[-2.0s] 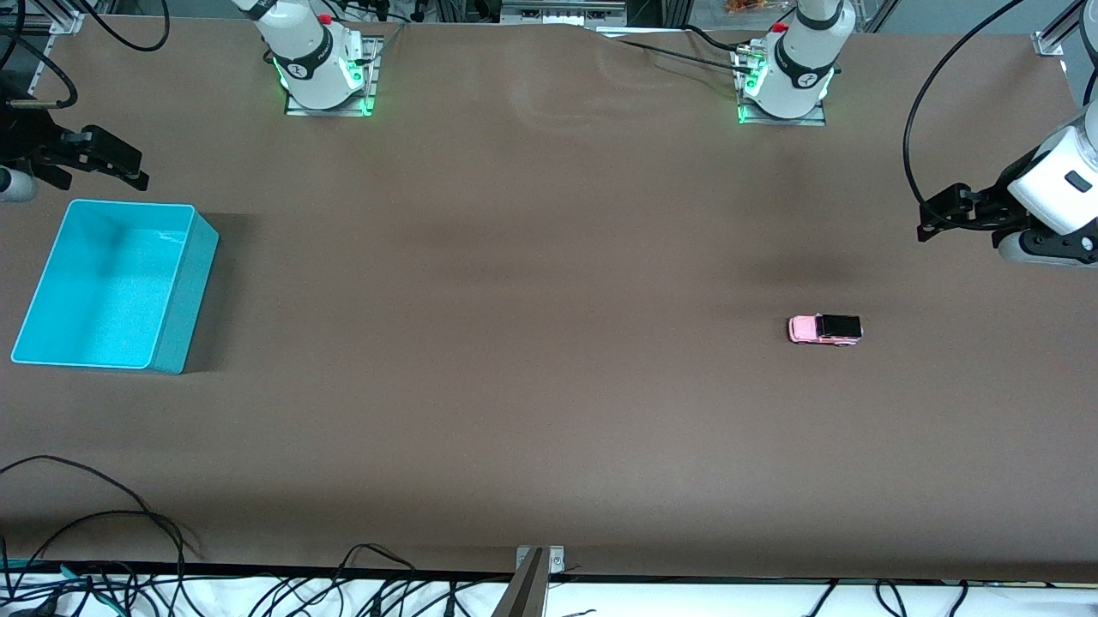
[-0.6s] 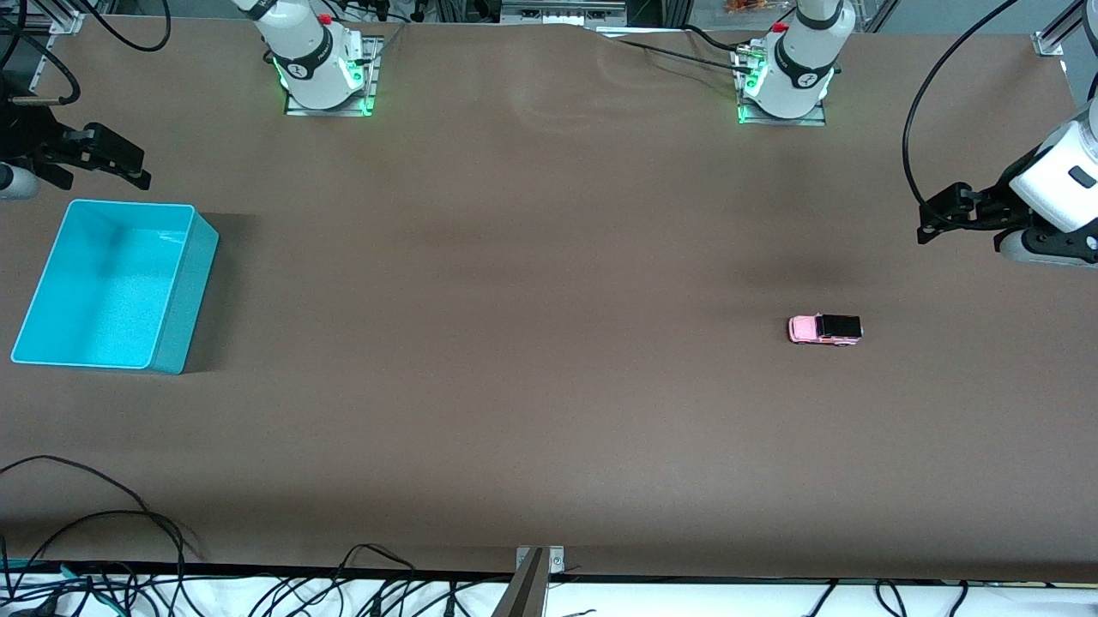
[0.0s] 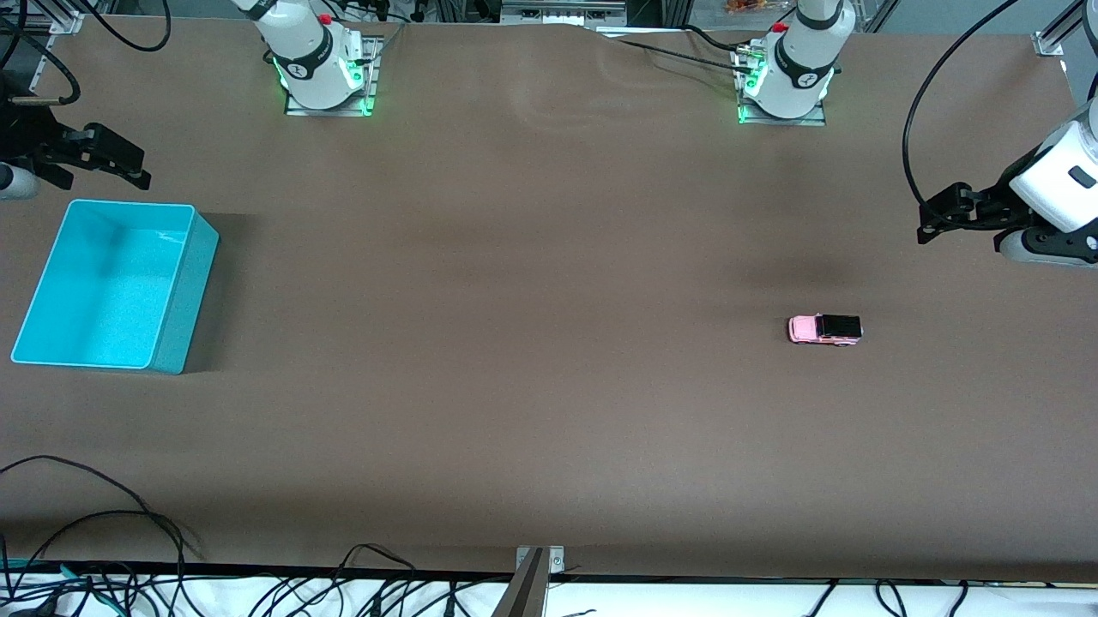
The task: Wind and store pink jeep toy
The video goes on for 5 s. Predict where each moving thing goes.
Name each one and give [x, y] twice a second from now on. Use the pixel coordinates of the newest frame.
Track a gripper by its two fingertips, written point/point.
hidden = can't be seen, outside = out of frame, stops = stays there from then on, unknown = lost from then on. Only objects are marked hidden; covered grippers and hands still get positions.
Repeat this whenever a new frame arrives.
robot's left gripper: [923, 236]/[993, 243] [923, 236]/[993, 243] [919, 238]/[989, 245] [918, 239]/[988, 246] [906, 244]/[972, 259] [883, 258]/[935, 293] [887, 276]/[914, 325] [857, 299]/[864, 348] [831, 304]/[832, 349] [827, 309]/[825, 348] [823, 317]/[822, 342]

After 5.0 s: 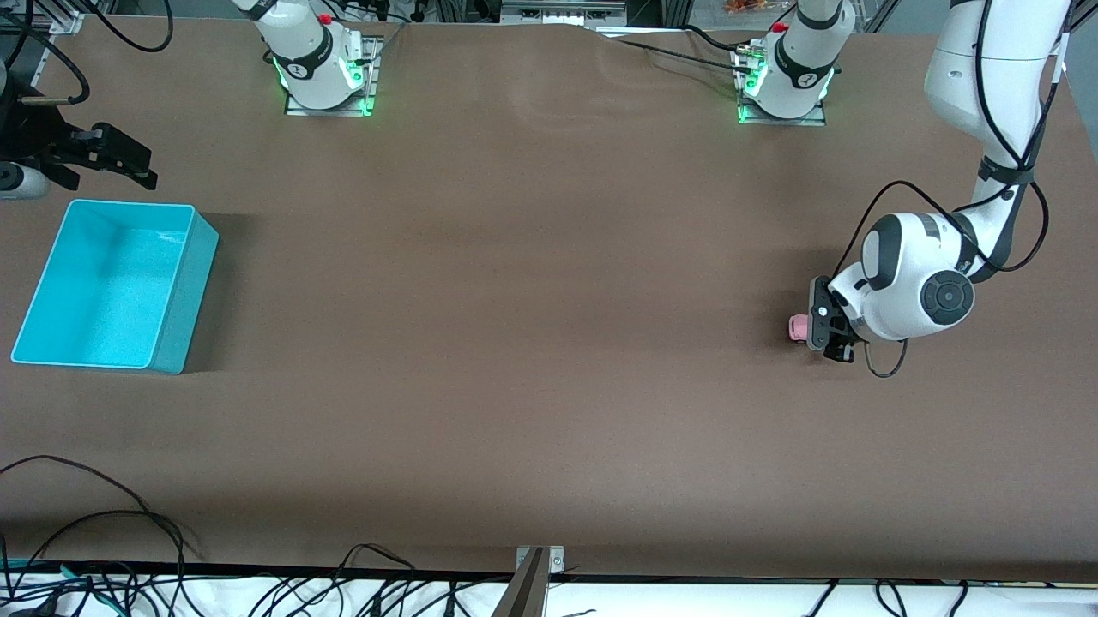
pink toy jeep: [825, 327] [828, 327] [845, 327] [881, 327] [926, 327] [960, 326] [976, 326] [920, 326] [864, 326] [699, 323] [506, 319]
robot's left gripper: [823, 317]/[822, 342] [823, 317]/[823, 342] [841, 317]/[842, 342] [875, 317]/[876, 342] [925, 316]/[927, 341] [962, 314]/[965, 339] [975, 314]/[979, 339] [983, 310]/[988, 353] [1015, 301]/[1031, 348] [1018, 308]/[1048, 358] [972, 304]/[1011, 350]

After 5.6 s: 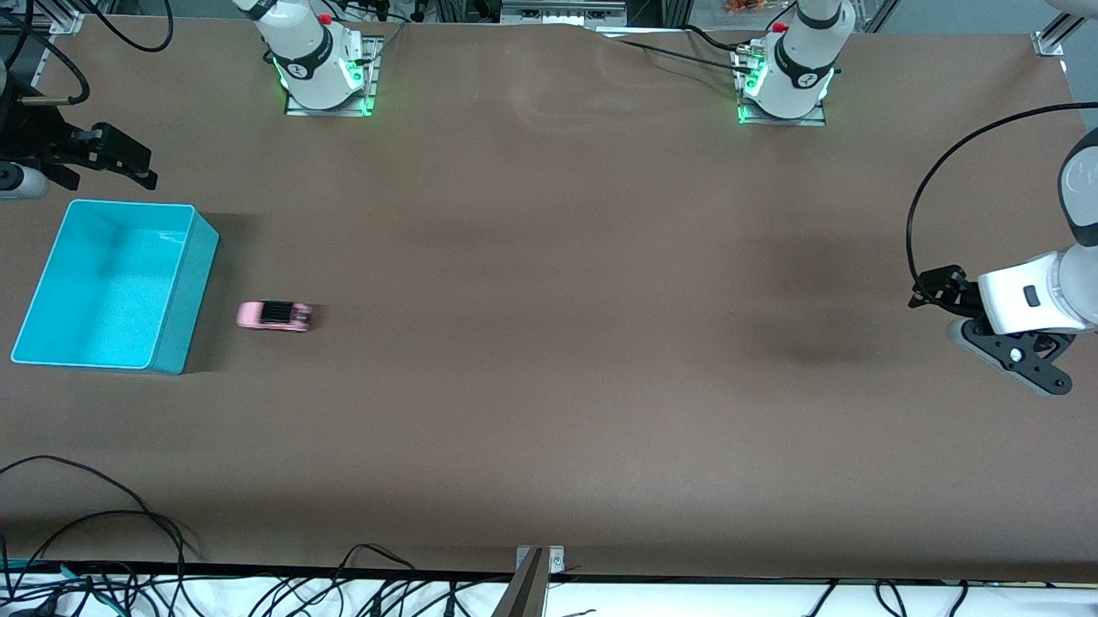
pink toy jeep: [274, 315] [249, 314] [228, 314] stops
robot's left gripper: [917, 301]/[971, 336] [903, 291]/[961, 324] [912, 270]/[979, 289] [923, 222]/[990, 237] [935, 216]/[1003, 228] [946, 217]/[1016, 229] [965, 219]/[1039, 230] stops
robot's right gripper: [80, 183]/[150, 182] [80, 183]/[150, 182] [80, 183]/[150, 182] [86, 188]/[154, 190] [88, 190]/[155, 194] [123, 216]/[184, 220] [153, 247]/[210, 251] [188, 267]/[239, 271] [201, 265]/[244, 279] [216, 278]/[234, 314] [229, 287]/[227, 328]

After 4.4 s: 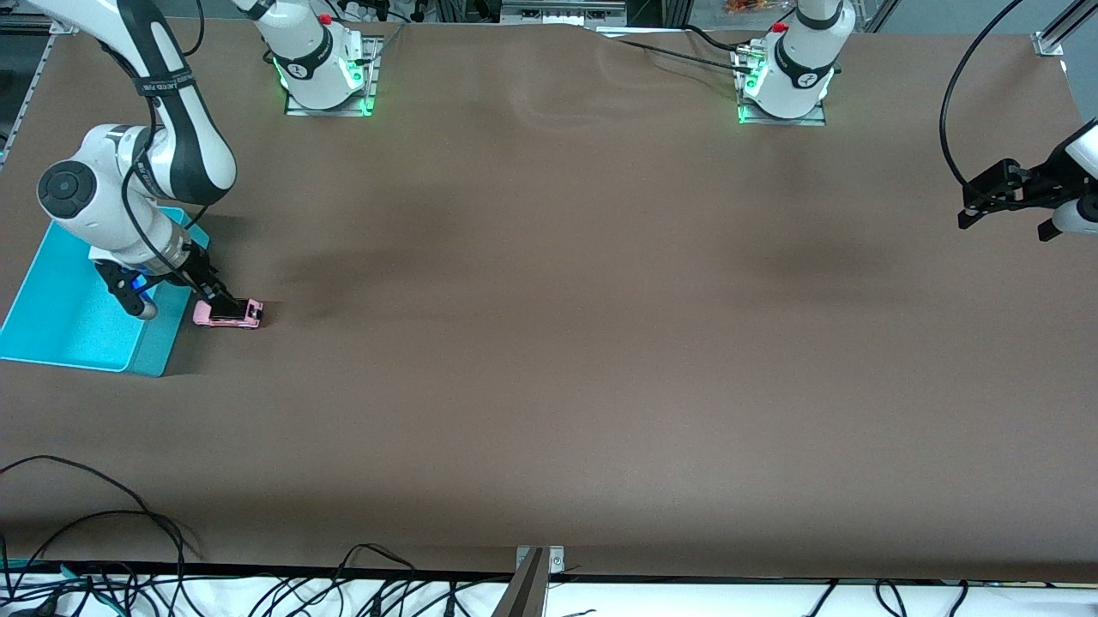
pink toy jeep: [228, 314] [228, 314] [228, 314] [227, 314] [219, 311] [208, 291] [164, 272] [98, 255] [105, 258] [113, 260] [120, 262]
robot's right gripper: [213, 276]/[238, 309] [229, 287]/[229, 328] [232, 288]/[226, 329] [237, 295]/[234, 327] [233, 304]/[233, 326] [225, 272]/[244, 288] [139, 256]/[163, 268] [87, 241]/[114, 250] [97, 244]/[123, 251] [101, 245]/[134, 254] [87, 235]/[136, 250]

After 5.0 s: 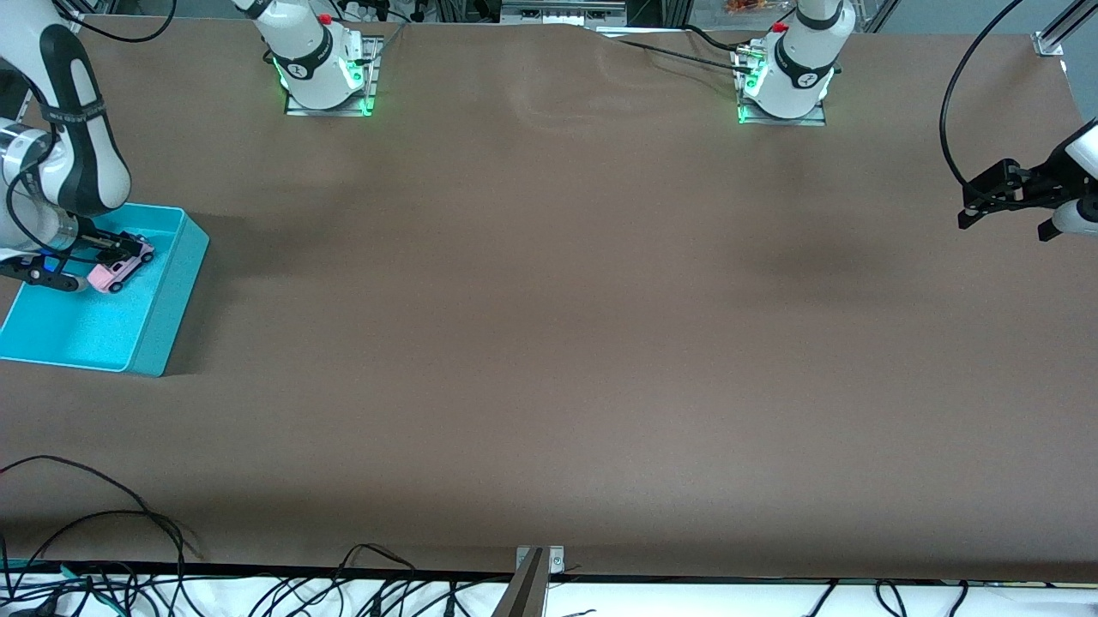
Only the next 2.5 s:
robot's right gripper: [87, 235]/[136, 250] [77, 221]/[132, 235] [30, 195]/[89, 212] [59, 183]/[120, 195] [90, 185]/[155, 192] [81, 187]/[147, 193]

